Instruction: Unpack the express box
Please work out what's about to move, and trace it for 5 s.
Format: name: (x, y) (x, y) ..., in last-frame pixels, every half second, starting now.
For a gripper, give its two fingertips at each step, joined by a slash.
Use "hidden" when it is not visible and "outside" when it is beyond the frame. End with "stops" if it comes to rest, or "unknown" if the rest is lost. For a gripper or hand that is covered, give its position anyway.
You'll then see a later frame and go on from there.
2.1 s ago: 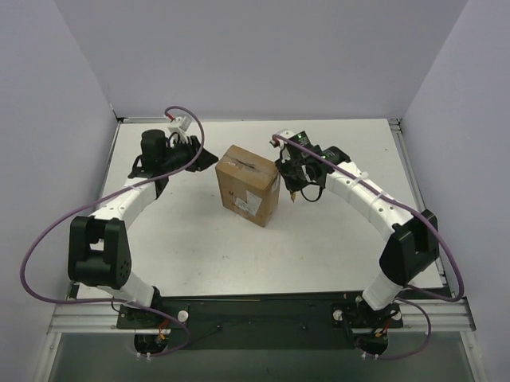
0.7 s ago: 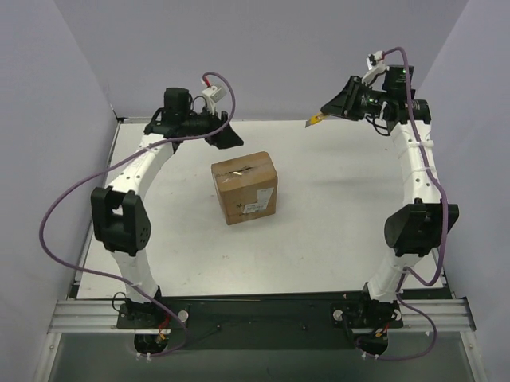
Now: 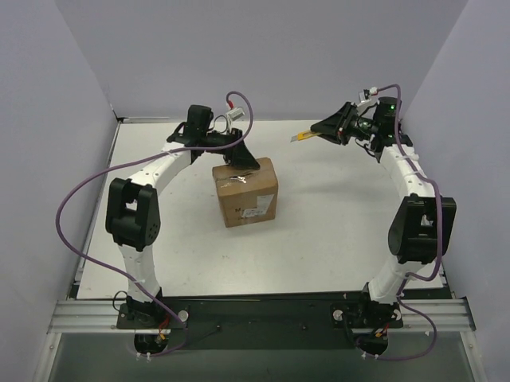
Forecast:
yellow utility knife: (308, 135) (293, 149) (293, 154) (289, 158) (288, 159) (288, 158) (287, 158) (287, 160) (286, 161) stops
robot's left gripper: (257, 163)/(260, 166) (259, 170)/(261, 171) (259, 169)/(261, 171) (259, 169)/(261, 171) (259, 169)/(261, 170) (260, 169)/(262, 170) (260, 169)/(262, 170) (260, 169)/(262, 170) (260, 169)/(262, 170) (261, 167)/(263, 168) (258, 151)/(264, 157)
robot's right gripper: (311, 128)/(312, 131) (298, 142)/(299, 145) (296, 147)/(297, 151) (292, 151)/(294, 154) (291, 153)/(292, 156) (290, 150)/(291, 153) (289, 151)/(291, 154) (289, 153)/(291, 156) (287, 155)/(289, 158) (286, 157)/(287, 160) (286, 158)/(288, 162)

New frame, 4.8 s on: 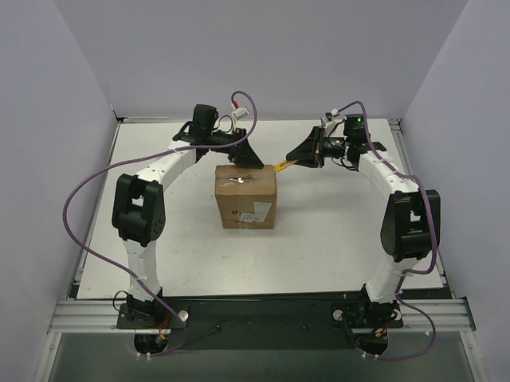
brown cardboard box: (246, 197) (247, 197) (247, 197) (247, 196) (248, 195) (248, 194) (249, 193) (250, 190) (250, 188) stops
yellow utility knife: (287, 163) (287, 164) (287, 165) (288, 165) (289, 167) (290, 167) (291, 166) (292, 166) (292, 167) (300, 161) (304, 168)
robot's left gripper: (261, 163)/(264, 165) (258, 151)/(263, 177) (273, 173)/(274, 200) (274, 172)/(275, 197) (274, 172)/(277, 196) (273, 170)/(277, 194) (273, 169)/(277, 193) (273, 167)/(278, 191) (274, 163)/(279, 186) (275, 163)/(281, 186) (274, 157)/(281, 181)
robot's right gripper: (286, 158)/(287, 161) (287, 160)/(288, 163) (287, 160)/(288, 164) (287, 161)/(289, 164) (289, 162)/(290, 166) (290, 163)/(291, 166) (291, 162)/(292, 166) (293, 161)/(294, 165) (292, 163)/(293, 167) (296, 161)/(297, 164) (324, 140)/(327, 142)

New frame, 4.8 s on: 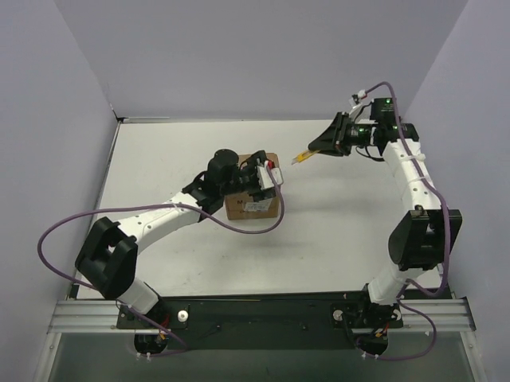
brown cardboard box: (250, 185) (250, 185) (249, 186) (246, 186) (229, 187) (227, 186) (230, 186) (228, 185) (226, 185) (226, 185) (228, 189)
yellow utility knife: (307, 154) (300, 184) (292, 196) (281, 181) (260, 173) hidden hidden hidden (307, 155) (288, 192) (271, 185)
robot's left gripper: (273, 162)/(279, 185) (263, 125)/(274, 146) (232, 131)/(234, 134) (230, 161)/(232, 165) (227, 185)/(229, 190) (196, 173)/(197, 174) (220, 201)/(220, 201) (250, 210)/(251, 215) (215, 134)/(226, 148) (183, 152)/(196, 158) (185, 172)/(198, 179)
robot's right gripper: (309, 147)/(312, 150) (309, 179)/(313, 179) (291, 197)/(294, 193) (277, 179)/(281, 175) (251, 169)/(254, 165) (265, 167)/(268, 164) (258, 158)/(261, 155) (228, 153)/(231, 149) (298, 149)/(303, 146) (286, 189)/(289, 186) (262, 179)/(266, 176)

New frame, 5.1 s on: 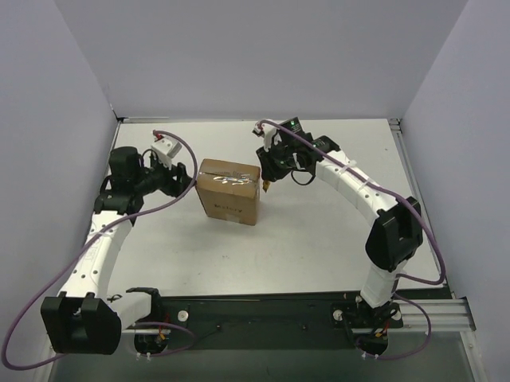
yellow utility knife: (266, 182) (305, 151) (314, 142) (294, 153) (286, 156) (283, 158) (281, 158) stops
robot's left gripper: (182, 170)/(196, 180) (241, 161)/(246, 186) (258, 177)/(256, 199) (252, 174)/(253, 195) (250, 170)/(252, 190) (252, 170)/(255, 190) (255, 169)/(259, 188) stops
robot's right gripper: (265, 176)/(268, 173) (315, 138)/(319, 139) (319, 139)/(320, 144) (294, 150)/(295, 153) (290, 150)/(292, 154) (287, 151)/(289, 154) (286, 152)/(287, 156) stops

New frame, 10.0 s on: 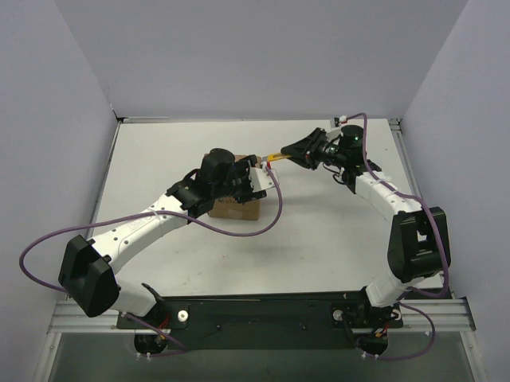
yellow utility knife: (278, 156) (277, 157) (280, 154) (279, 155) (278, 155) (277, 155) (278, 154) (279, 153) (284, 151) stops
robot's left gripper: (255, 168)/(260, 187) (255, 169)/(260, 188) (255, 168)/(261, 187) (256, 168)/(261, 187) (256, 168)/(261, 187) (255, 167)/(260, 186) (255, 167)/(260, 186) (255, 167)/(261, 186) (260, 138)/(270, 159) (192, 142)/(212, 155) (205, 172)/(222, 178)
robot's right gripper: (282, 150)/(283, 154) (281, 151)/(282, 154) (284, 148)/(286, 152) (282, 149)/(283, 152) (281, 149)/(283, 153) (282, 149)/(283, 152) (282, 149)/(284, 152) (280, 148)/(282, 151) (288, 142)/(290, 146) (291, 144)/(293, 147) (286, 150)/(288, 153)

